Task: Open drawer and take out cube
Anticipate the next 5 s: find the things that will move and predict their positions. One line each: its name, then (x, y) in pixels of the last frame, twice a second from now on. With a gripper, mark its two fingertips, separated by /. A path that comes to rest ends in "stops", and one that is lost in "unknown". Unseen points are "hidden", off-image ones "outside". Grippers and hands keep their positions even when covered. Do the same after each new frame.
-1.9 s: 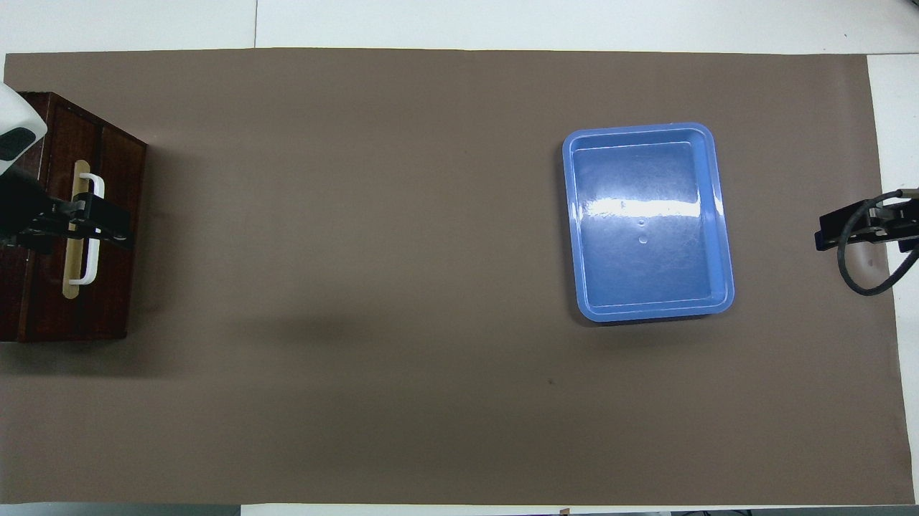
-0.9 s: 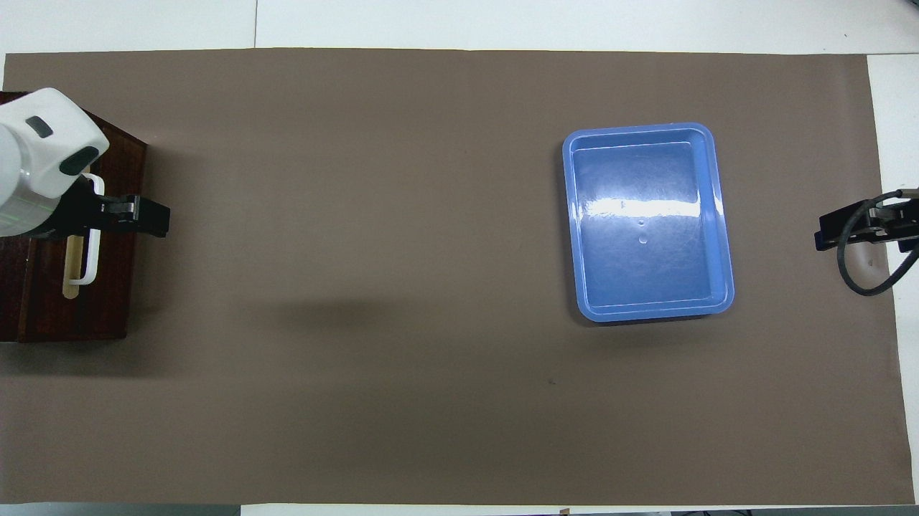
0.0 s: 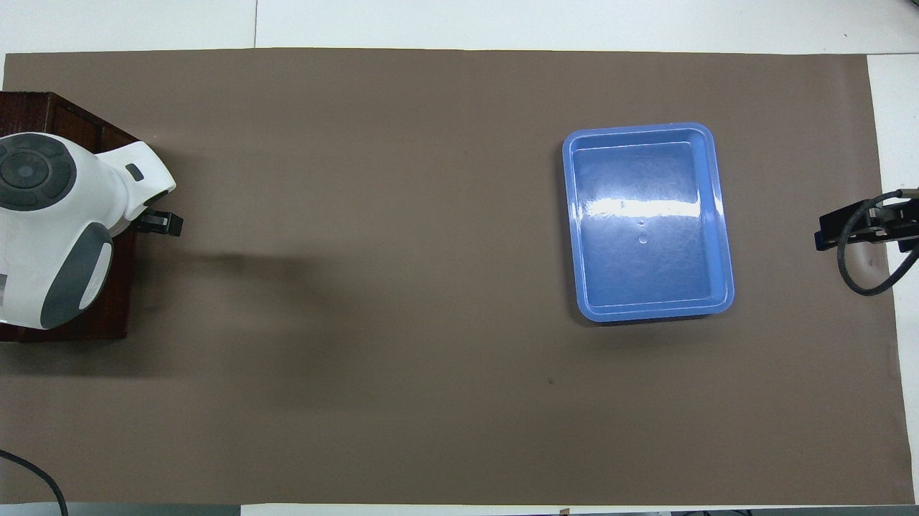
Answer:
wooden drawer with white handle: (20, 221) (20, 221) (65, 221) (102, 221) (109, 221) stops
yellow cube: hidden hidden hidden hidden hidden (113, 252) (113, 252) (113, 252) (113, 252) (113, 250) (122, 228)
robot's left gripper: (161, 224)/(95, 213) (158, 228)/(94, 217) (213, 216)/(152, 213) (249, 215)/(190, 213) (253, 214)/(193, 213) (201, 175)/(132, 190) (102, 176)/(47, 218) (118, 204)/(80, 255) (118, 211)/(81, 261) (119, 221)/(88, 266) (103, 196)/(87, 230)
robot's right gripper: (900, 243)/(822, 241) (900, 243)/(822, 241) (900, 243)/(822, 241) (900, 243)/(822, 241) (900, 243)/(822, 241) (900, 243)/(822, 241) (900, 243)/(822, 241) (903, 243)/(825, 241) (896, 246)/(819, 243) (795, 273)/(732, 241) (697, 281)/(659, 228)

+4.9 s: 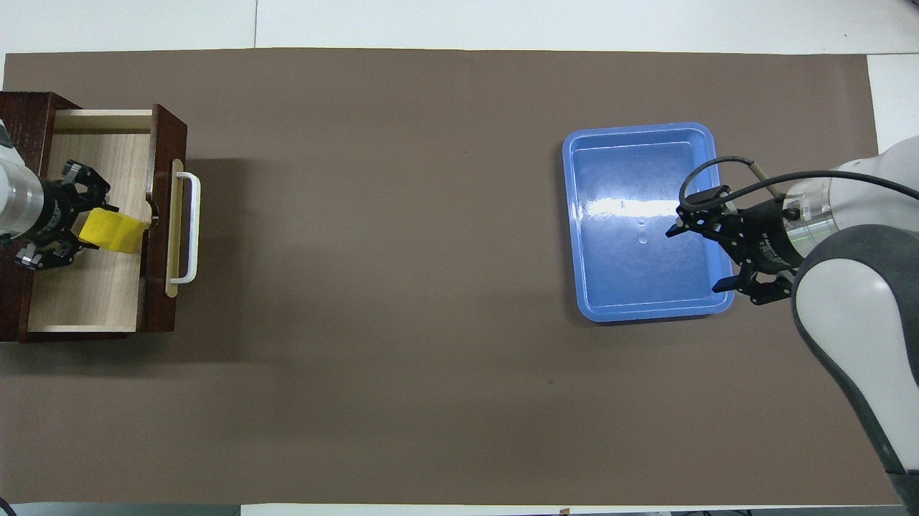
yellow cube: (113, 231) (192, 201) (362, 237) (433, 256) (458, 261) (460, 265) (458, 267) (458, 264) (460, 255) (510, 222) (604, 206)
robot's left gripper: (108, 203)/(92, 236) (185, 176)/(177, 217) (345, 217)/(351, 255) (426, 238)/(435, 272) (444, 243)/(452, 278) (442, 248)/(451, 282) (442, 249)/(450, 284) (441, 248)/(450, 282) (438, 241)/(448, 285) (346, 210)/(354, 267) (215, 192)/(212, 248)
robot's right gripper: (709, 282)/(668, 231) (602, 273)/(587, 213) (532, 284)/(525, 223) (504, 295)/(494, 236) (484, 290)/(470, 234) (467, 294)/(450, 239) (470, 292)/(453, 236) (463, 281)/(454, 248) (464, 275)/(455, 243) (521, 237)/(515, 202) (617, 220)/(615, 188)

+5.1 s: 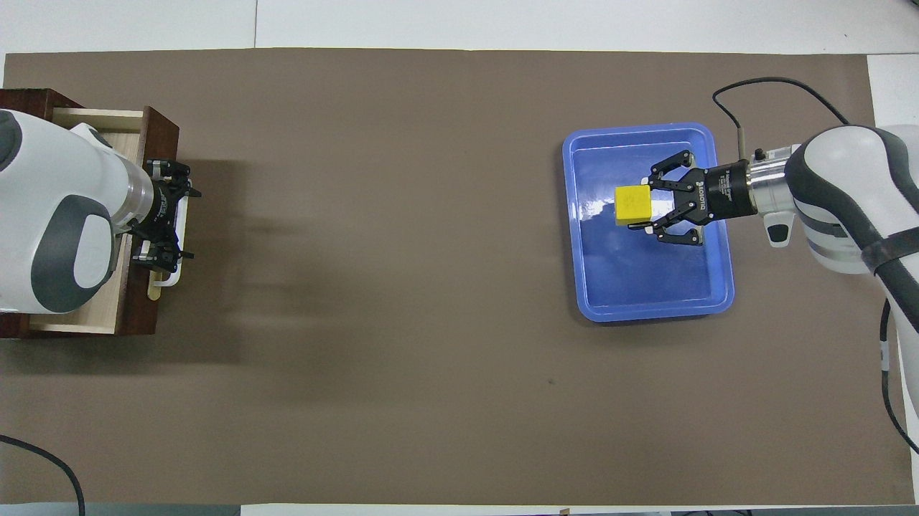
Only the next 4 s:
wooden drawer with white handle: (95, 221) (22, 221) stops
yellow cube: (633, 204) (646, 231) (646, 239) (650, 242) stops
robot's left gripper: (194, 194)/(188, 250) (112, 193)/(100, 248) (126, 193)/(108, 248) (131, 197)/(80, 249) (150, 243)/(75, 259) (170, 257)/(98, 259) (164, 248)/(89, 249) (150, 263)/(72, 265) (135, 265)/(56, 268)
robot's right gripper: (628, 225)/(625, 194) (643, 251)/(639, 221) (642, 256)/(638, 228) (646, 259)/(640, 228) (657, 269)/(647, 221) (665, 248)/(654, 196) (715, 235)/(690, 176) (821, 223)/(756, 196) (898, 213)/(821, 217)

